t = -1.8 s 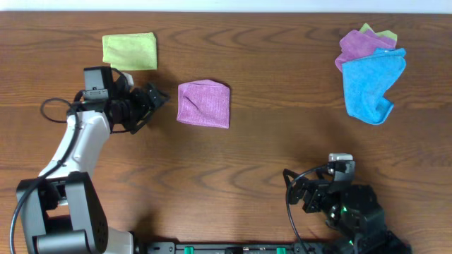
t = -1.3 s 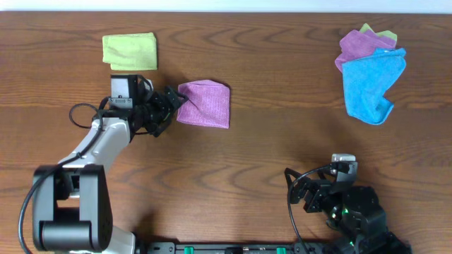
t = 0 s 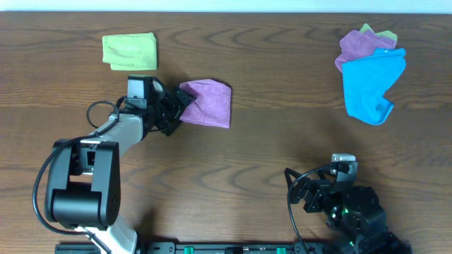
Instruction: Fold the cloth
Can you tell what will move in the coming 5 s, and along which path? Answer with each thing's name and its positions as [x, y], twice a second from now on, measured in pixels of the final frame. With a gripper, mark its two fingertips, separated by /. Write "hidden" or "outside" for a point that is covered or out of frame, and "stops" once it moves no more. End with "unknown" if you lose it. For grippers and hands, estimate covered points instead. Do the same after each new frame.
folded purple cloth: [206, 103] [213, 100] [212, 86] [182, 27] [167, 32] [152, 37] [137, 41] [124, 42] [122, 46] [120, 49] [119, 49]
robot's left gripper: [182, 119]/[196, 98] [193, 111]/[201, 100] [207, 93]/[207, 92] [172, 21]/[173, 20] [143, 21]/[144, 20] [137, 29]/[137, 29] [124, 41]/[124, 41] [106, 46]/[110, 41] [98, 57]/[114, 35] [82, 67]/[98, 45] [84, 70]/[103, 50]

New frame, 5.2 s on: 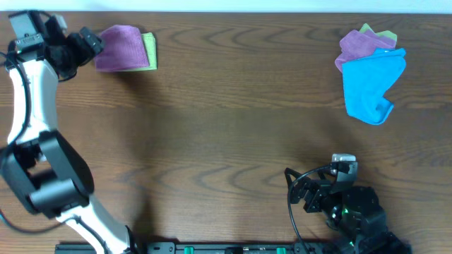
robot's left gripper: [81, 58]/[104, 40] [135, 50]/[164, 41] [157, 54]/[187, 47] [141, 50]/[177, 44] [132, 98]/[169, 95] [114, 151]/[151, 148] [118, 163]/[154, 165] [122, 169]/[156, 172] [117, 169]/[152, 171] stops
robot's right gripper: [287, 170]/[317, 170] [287, 170]/[317, 170] [287, 170]/[317, 170] [287, 170]/[317, 170] [287, 170]/[317, 170] [287, 170]/[317, 170] [287, 170]/[317, 170] [287, 170]/[317, 170] [287, 170]/[317, 170] [287, 172]/[318, 172] [304, 173]/[337, 177]

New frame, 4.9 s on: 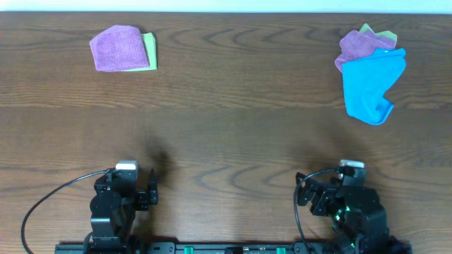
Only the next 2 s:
robot's right gripper: [299, 174]/[331, 178] [314, 173]/[349, 175] stops

